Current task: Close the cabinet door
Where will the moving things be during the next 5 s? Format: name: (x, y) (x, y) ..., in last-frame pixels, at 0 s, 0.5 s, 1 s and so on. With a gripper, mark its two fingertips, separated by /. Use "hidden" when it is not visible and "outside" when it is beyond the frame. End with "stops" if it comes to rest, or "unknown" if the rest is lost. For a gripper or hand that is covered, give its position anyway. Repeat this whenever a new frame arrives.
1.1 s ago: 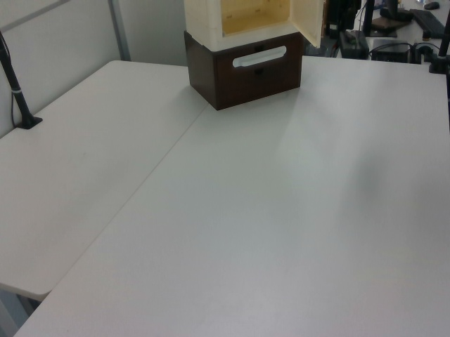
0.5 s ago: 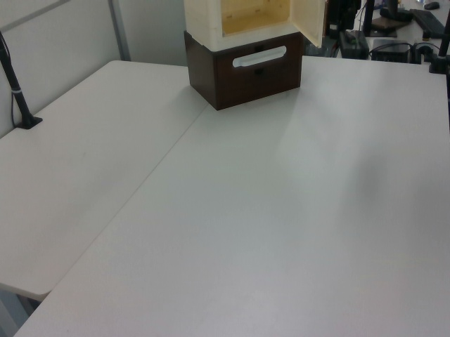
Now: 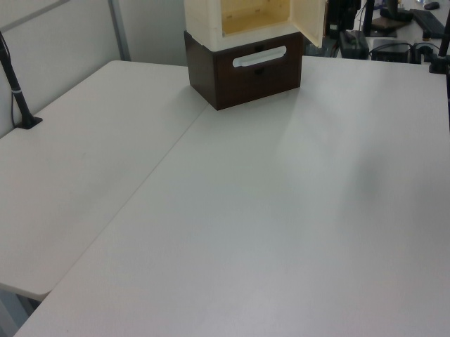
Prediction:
cream cabinet door: (309, 15) (309, 15) (309, 15) (308, 16) (304, 16) (286, 16) (270, 15) (262, 12) (259, 11) stops
gripper: (350, 28)/(336, 37) (346, 34)/(340, 39) (348, 31)/(348, 32) (345, 21)/(346, 23) (317, 22)/(317, 24) (295, 16)/(294, 18) (266, 10)/(264, 12) (255, 11)/(252, 12) (251, 7)/(248, 7) (249, 14)/(246, 15) (248, 15)/(245, 16)

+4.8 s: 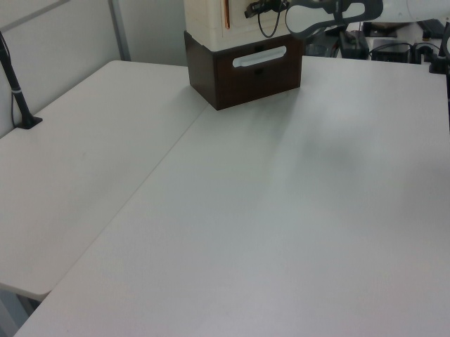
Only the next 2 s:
gripper: (249, 13)/(246, 14) (254, 33)/(251, 33) (309, 56)/(300, 61) (340, 49)/(325, 58) (341, 48)/(326, 57)

